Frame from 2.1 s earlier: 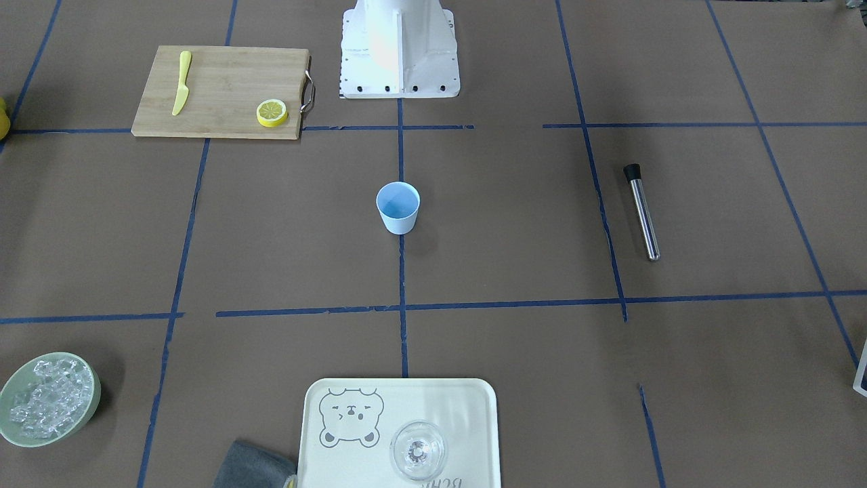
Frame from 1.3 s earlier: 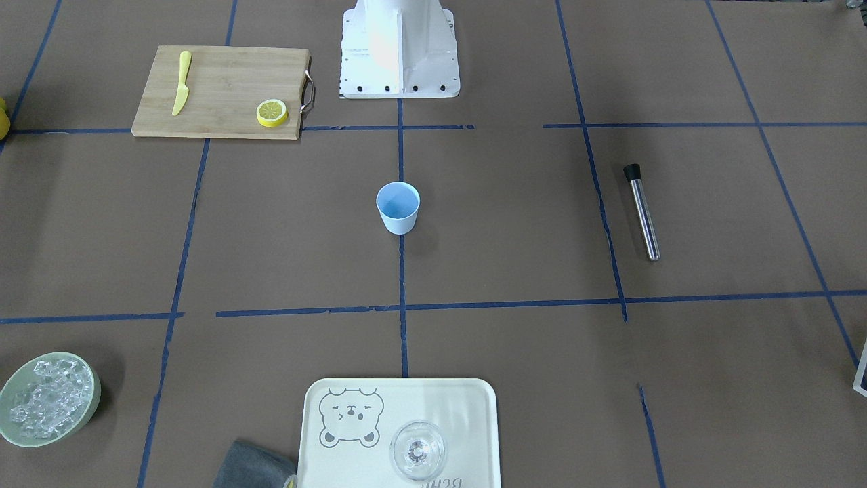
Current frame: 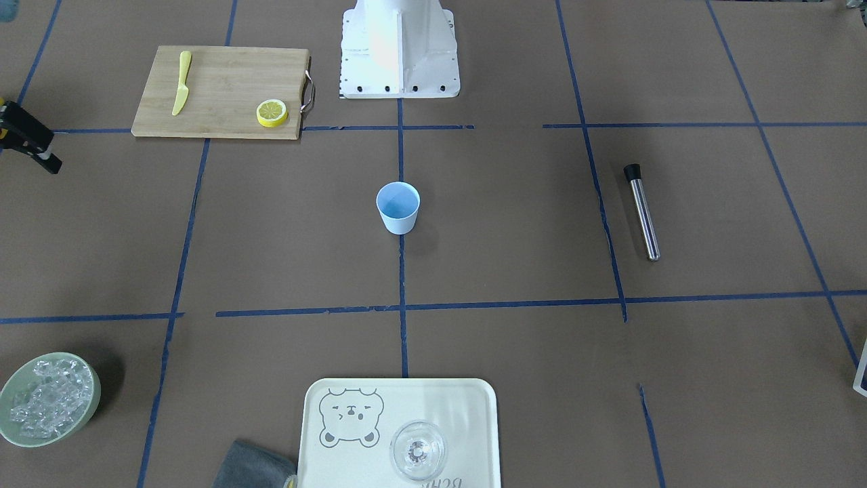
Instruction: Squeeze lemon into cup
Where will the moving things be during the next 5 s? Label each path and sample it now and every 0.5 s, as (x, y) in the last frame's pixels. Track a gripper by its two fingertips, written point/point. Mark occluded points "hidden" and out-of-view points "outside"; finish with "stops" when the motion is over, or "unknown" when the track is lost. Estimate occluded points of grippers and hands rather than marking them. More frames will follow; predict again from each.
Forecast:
robot's left gripper: outside outside/(815, 174) (847, 196)/(788, 180) (839, 199)/(780, 182) stops
robot's right gripper: (57, 169)/outside (171, 147)/(119, 150) (256, 118)/(211, 119) (287, 107)/(245, 107) (291, 111)/(251, 109) (292, 112)/(252, 110) (291, 114)/(251, 111) (290, 113)/(253, 111) (285, 114)/(258, 113) (283, 115)/(257, 114) (278, 114)/(261, 113)

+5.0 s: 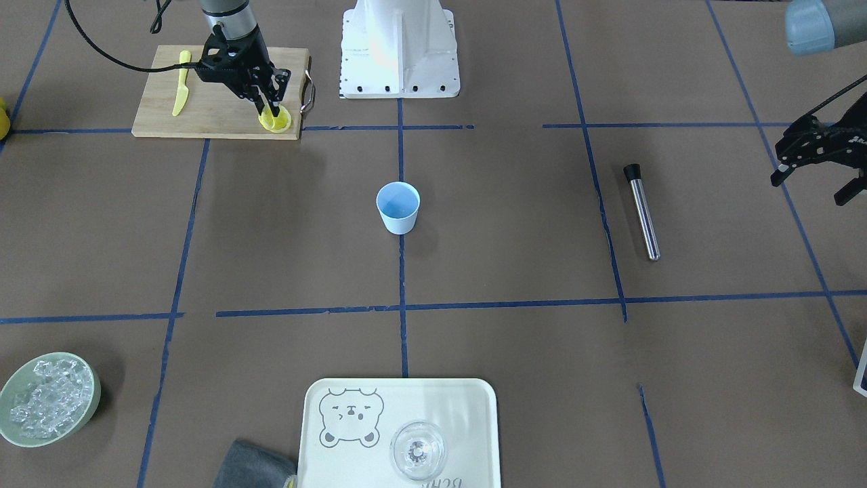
yellow lemon slice: (268, 115) (269, 113) (269, 111) (284, 113) (314, 120) (345, 133) (382, 168) (385, 189) (384, 189) (386, 186) (391, 189)
yellow lemon slice: (274, 118) (274, 115) (274, 113) (288, 114) (317, 120) (348, 133) (385, 168) (388, 189) (392, 202) (395, 208) (396, 210)
robot's right gripper: (277, 114)/(262, 113) (273, 108)/(267, 107) (276, 103)/(267, 103) (278, 102)/(272, 102) (301, 97)/(295, 97) (351, 125)/(345, 125) (388, 162)/(382, 162) (387, 180)/(381, 179) (390, 186)/(377, 185) (402, 183)/(375, 181) (407, 182)/(374, 179)

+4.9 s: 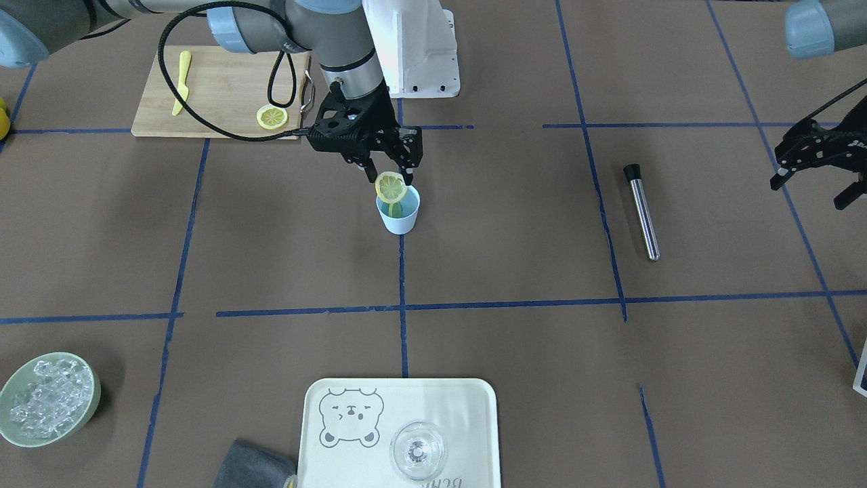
yellow lemon slice: (390, 187) (394, 197) (397, 207) stops
steel muddler with black tip: (642, 211) (642, 211) (642, 211) (642, 211) (642, 211) (642, 211) (643, 211) (644, 211) (645, 210) (650, 213) (653, 228)
robot's left gripper: (834, 204)/(775, 186) (833, 204)/(774, 187) (778, 207)/(725, 195) (715, 199)/(668, 194) (686, 211)/(641, 210) (674, 217)/(629, 216) (669, 225)/(626, 224) (672, 230)/(629, 229) (664, 231)/(634, 231) (654, 230)/(641, 229) (674, 247)/(659, 246)
robot's right gripper: (406, 182)/(376, 180) (412, 179)/(367, 176) (385, 186)/(337, 182) (284, 206)/(228, 205) (143, 223)/(78, 231) (11, 219)/outside outside outside outside stops

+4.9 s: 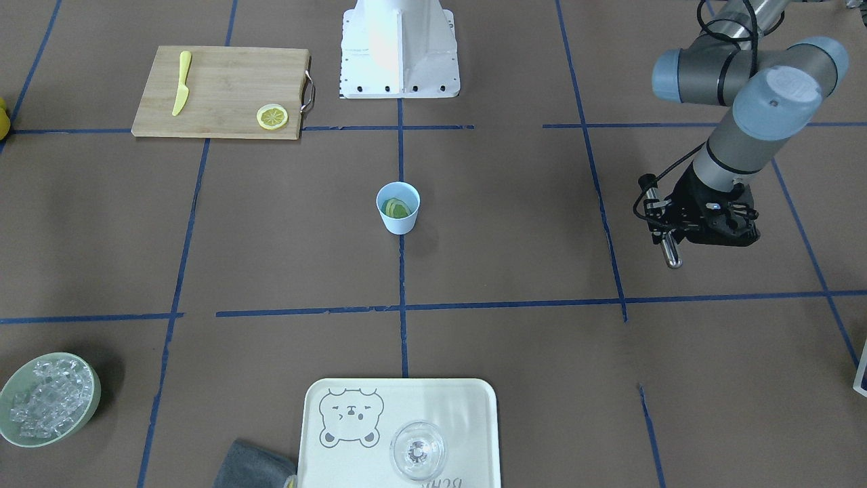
steel muddler with black tip: (660, 221) (631, 252) (584, 242) (536, 226) (488, 210) (455, 187) (428, 166) (418, 170) (409, 174) (400, 178) (398, 181)
robot's left gripper: (670, 240)/(655, 239) (656, 271)/(639, 271) (580, 273)/(562, 270) (549, 258)/(529, 252) (506, 226)/(487, 218) (446, 179)/(428, 169) (442, 170)/(424, 162) (424, 163)/(407, 157) (412, 173)/(395, 167) (407, 177)/(391, 171) (407, 187)/(392, 182)

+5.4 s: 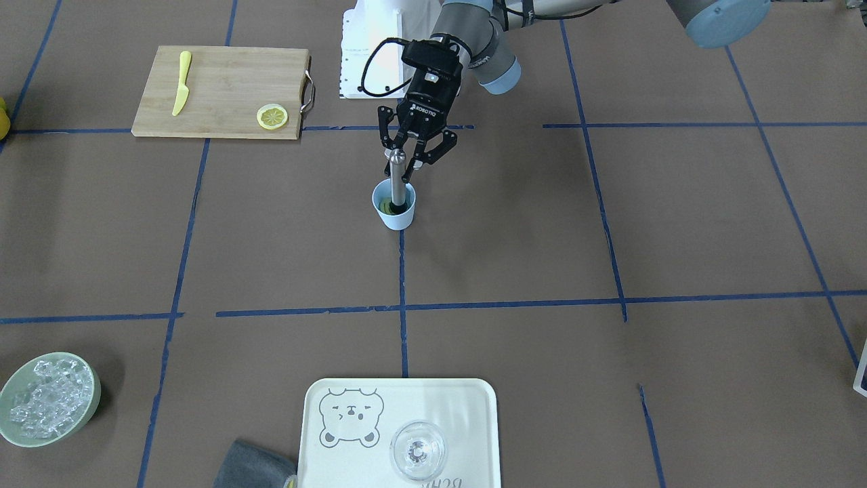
steel muddler with black tip: (397, 183) (402, 166) (407, 149) (446, 141) (522, 143) (598, 146) (643, 160) (652, 175) (645, 186) (637, 198) (632, 205)
robot's left gripper: (404, 183)/(389, 177) (396, 160)/(380, 154) (393, 125)/(377, 117) (448, 153)/(433, 142) (529, 161)/(517, 149) (604, 158)/(592, 145) (652, 178)/(638, 170) (676, 197)/(663, 193) (678, 216)/(665, 216) (659, 225)/(646, 225) (630, 224)/(617, 224)

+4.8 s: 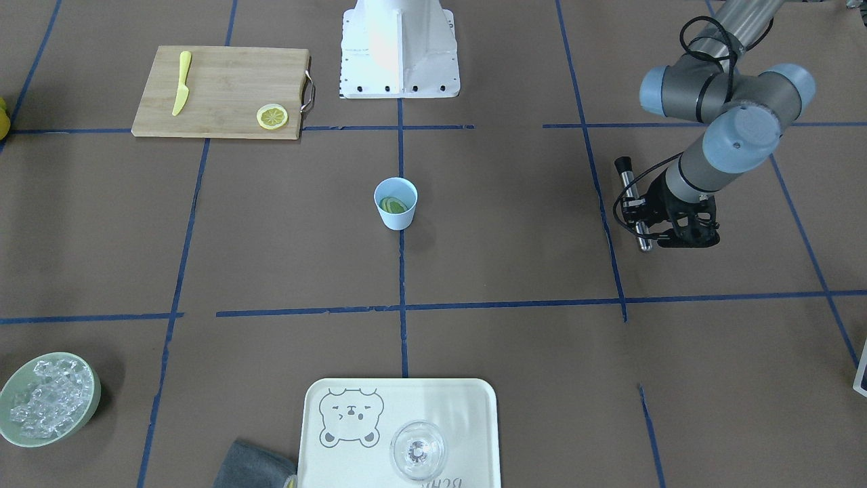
robot's left gripper: (642, 224)/(629, 224) (631, 227)/(618, 227) (640, 230)/(623, 231) (661, 230)/(616, 231) (701, 235)/(651, 236) (813, 245)/(753, 241) outside outside outside outside outside

